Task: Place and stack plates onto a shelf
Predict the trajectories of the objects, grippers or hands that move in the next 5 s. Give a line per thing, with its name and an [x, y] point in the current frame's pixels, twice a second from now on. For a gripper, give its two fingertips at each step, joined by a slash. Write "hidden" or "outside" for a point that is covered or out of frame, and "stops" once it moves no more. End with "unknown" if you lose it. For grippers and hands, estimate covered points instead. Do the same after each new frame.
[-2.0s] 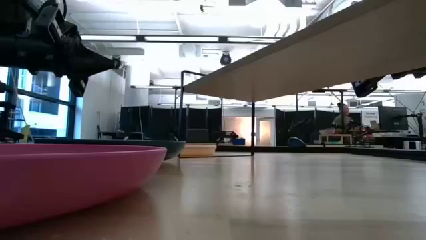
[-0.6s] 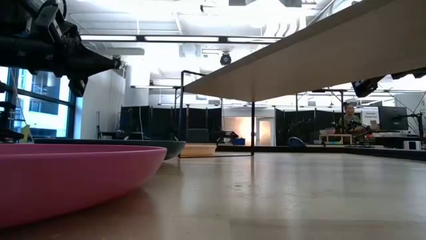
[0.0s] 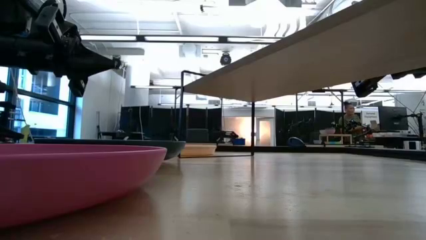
robot's left gripper: [116, 65]/[116, 65] [116, 65]/[116, 65] [116, 65]/[116, 65] [116, 65]/[116, 65] [116, 65]/[116, 65] [116, 65]/[116, 65] [117, 57]/[117, 57] [131, 23]/[132, 18] [116, 107]/[126, 105] [125, 139]/[134, 140] [121, 149]/[124, 150]
robot's right gripper: [347, 71]/[347, 71] [347, 71]/[347, 71] [347, 71]/[347, 71] [341, 53]/[341, 53] [336, 29]/[336, 29] outside [270, 11]/[270, 11] [270, 12]/[270, 12] [285, 17]/[285, 17] [286, 26]/[286, 26] [285, 29]/[285, 29]

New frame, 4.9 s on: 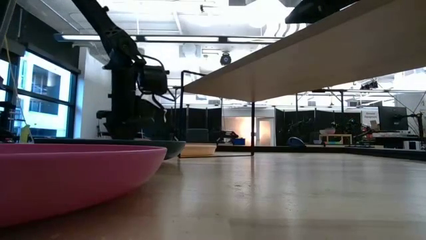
salmon pink plate: hidden [113, 119] [182, 62] [252, 19] [254, 56] [246, 62] [245, 59] [246, 61] [246, 61] [249, 64] [249, 64]
robot's left gripper: [120, 151]/[126, 154] [133, 109]/[133, 109] [182, 15]/[182, 15] [241, 3]/[241, 3] [245, 54]/[245, 54] [241, 61]/[240, 61] [242, 55]/[242, 55] [242, 58]/[241, 58] [239, 48]/[238, 49] outside outside
robot's right gripper: [285, 29]/[285, 29] [285, 29]/[285, 29] [292, 31]/[292, 31] [300, 27]/[300, 27] [304, 41]/[304, 41] stops

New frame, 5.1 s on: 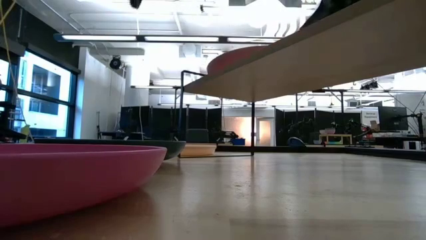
salmon pink plate: [249, 64] [249, 64] [249, 64] [249, 64] [249, 64] [249, 64] [249, 64] [252, 63] [258, 59] stops
robot's left gripper: outside [158, 4]/outside [157, 3]/outside [157, 5]/outside [172, 21]/[173, 19] [189, 89]/[189, 89] [221, 87]/[221, 87] [230, 78]/[230, 78] [232, 74]/[232, 74] [226, 84]/[226, 84] [231, 84]/[231, 84]
robot's right gripper: [300, 39]/[300, 39] [292, 13]/[292, 13] [291, 9]/[291, 9] [287, 18]/[287, 18] [276, 37]/[276, 37] [278, 31]/[278, 31] stops

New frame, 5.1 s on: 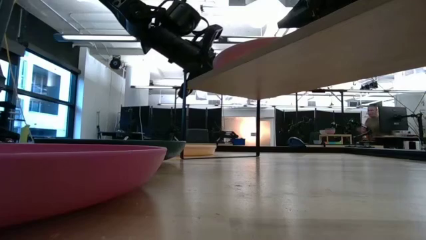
salmon pink plate: [258, 59] [262, 57] [262, 57] [262, 57] [262, 57] [261, 55] [257, 53] [254, 51] stops
robot's left gripper: [231, 83]/[231, 83] [230, 79]/[230, 79] [204, 19]/[204, 19] outside outside outside outside outside outside outside [98, 101]/[104, 97]
robot's right gripper: [279, 34]/[279, 34] [287, 53]/[287, 53] [297, 88]/[297, 88] [296, 88]/[296, 88] [287, 92]/[287, 92] [288, 90]/[288, 90] [289, 87]/[289, 87] [300, 62]/[300, 62] [279, 14]/[279, 14] stops

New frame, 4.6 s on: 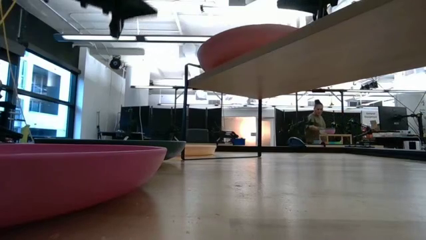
light green plate: hidden hidden hidden hidden hidden [174, 42] [251, 4] [273, 6] [264, 17] [259, 39] [267, 28]
robot's left gripper: [158, 14]/[158, 13] [92, 112]/[102, 108] [111, 140]/[126, 135] [116, 156]/[126, 154] [131, 118]/[132, 118] [180, 14]/[180, 14] outside outside [266, 4]/[266, 4] [265, 20]/[265, 20] [272, 10]/[272, 10]
robot's right gripper: [279, 14]/[279, 14] [279, 17]/[279, 17] [280, 21]/[280, 21] [280, 24]/[280, 24] [280, 24]/[280, 24] [283, 21]/[283, 21] [307, 6]/[307, 6] [318, 5]/[318, 5] stops

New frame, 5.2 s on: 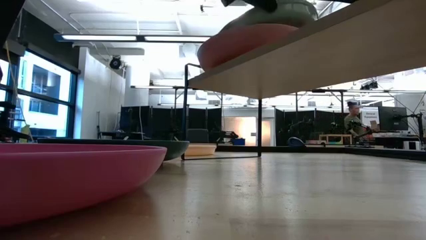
robot's left gripper: [273, 10]/[273, 10] [265, 20]/[268, 14] outside outside outside outside outside [169, 1]/outside [136, 119]/[145, 118] [146, 141]/[155, 140] [143, 145]/[153, 144]
robot's right gripper: [317, 5]/[317, 5] [317, 6]/[317, 6] outside outside outside outside outside/[295, 1] outside/[295, 2] outside/[295, 5] outside/[296, 11] outside/[296, 11]

